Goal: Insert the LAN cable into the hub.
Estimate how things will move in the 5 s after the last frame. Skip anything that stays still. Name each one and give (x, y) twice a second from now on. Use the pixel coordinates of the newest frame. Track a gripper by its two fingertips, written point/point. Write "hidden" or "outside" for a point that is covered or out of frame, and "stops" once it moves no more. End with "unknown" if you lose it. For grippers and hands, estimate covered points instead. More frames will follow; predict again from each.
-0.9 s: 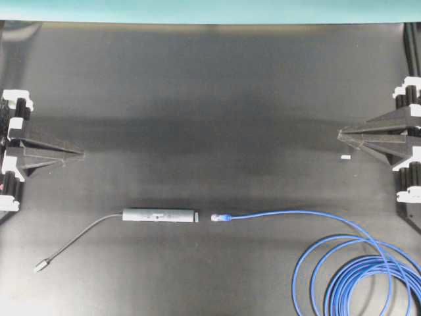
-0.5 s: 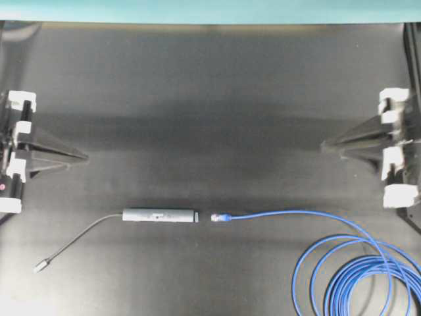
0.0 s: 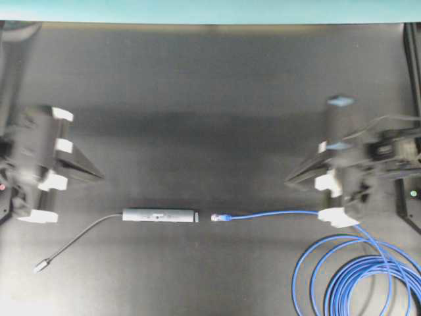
silver USB hub: (158, 215) (158, 215) (158, 215) (158, 215) (158, 215) (157, 213) (153, 211) (147, 209) (146, 213) (147, 214) (150, 216)
robot's left gripper: (116, 173)/(115, 178) (146, 173)/(141, 208) (146, 184)/(140, 224) (160, 191)/(155, 227) (168, 195)/(165, 230) (167, 207)/(166, 222) (169, 202)/(168, 217) (163, 200)/(162, 216) (162, 204)/(161, 219) (162, 204)/(161, 220) (165, 209)/(162, 225)
robot's right gripper: (286, 179)/(287, 174) (265, 185)/(266, 179) (262, 197)/(262, 190) (262, 200)/(262, 193) (262, 203)/(262, 196) (262, 204)/(262, 197) (252, 220)/(251, 190) (233, 231)/(233, 195) (224, 234)/(223, 200) (225, 227)/(224, 214) (219, 222)/(220, 212)

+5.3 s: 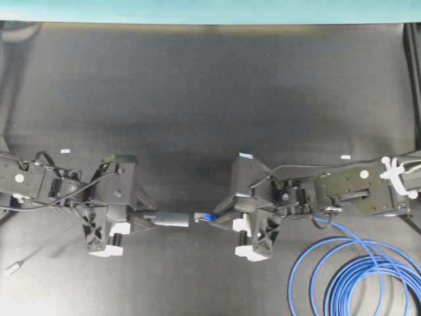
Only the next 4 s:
silver USB hub: (151, 218) (159, 213) (162, 215) (162, 216) (162, 216) (163, 217) (165, 217) stops
robot's left gripper: (166, 209)/(164, 225) (173, 205)/(171, 221) (177, 206)/(175, 222) (177, 207)/(175, 223) (177, 208)/(175, 224) (180, 206)/(178, 222) (185, 205)/(184, 222) (191, 206)/(190, 222) (202, 203)/(200, 220)

